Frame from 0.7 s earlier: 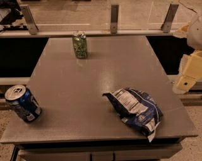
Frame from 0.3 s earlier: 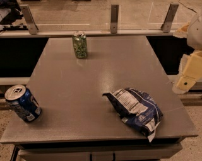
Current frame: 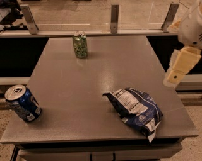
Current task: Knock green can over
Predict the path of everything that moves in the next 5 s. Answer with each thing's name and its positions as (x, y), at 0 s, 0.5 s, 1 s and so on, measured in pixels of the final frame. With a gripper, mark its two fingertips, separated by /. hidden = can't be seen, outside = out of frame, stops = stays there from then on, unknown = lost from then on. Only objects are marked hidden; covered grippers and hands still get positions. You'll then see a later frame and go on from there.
green can: (80, 45) (80, 45) (80, 45) (80, 45) (80, 45) (80, 45) (80, 45) (80, 45) (80, 45) (81, 43) (83, 39)
robot gripper: (168, 84)/(168, 29) (142, 63)/(147, 15) (120, 51)/(129, 14) (100, 45)/(112, 18) (90, 44)/(102, 22) (84, 46)/(96, 26) (78, 49)/(89, 29) (77, 49)/(87, 29) (75, 47)/(83, 32) (74, 43)/(79, 33) (76, 39)/(81, 29)

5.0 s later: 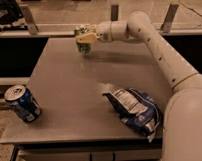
green can: (83, 39) (88, 40) (93, 41) (95, 44) (88, 51) (81, 58) (79, 65) (77, 65) (77, 67) (76, 68) (76, 69)
robot gripper: (76, 39)/(81, 29) (80, 41)/(85, 31) (85, 42)/(89, 33) (85, 46)/(89, 37) (79, 55)/(83, 45) (73, 63)/(76, 52) (71, 72)/(74, 59) (70, 73)/(73, 60) (66, 77)/(73, 55) (63, 80)/(73, 50) (69, 77)/(78, 48)

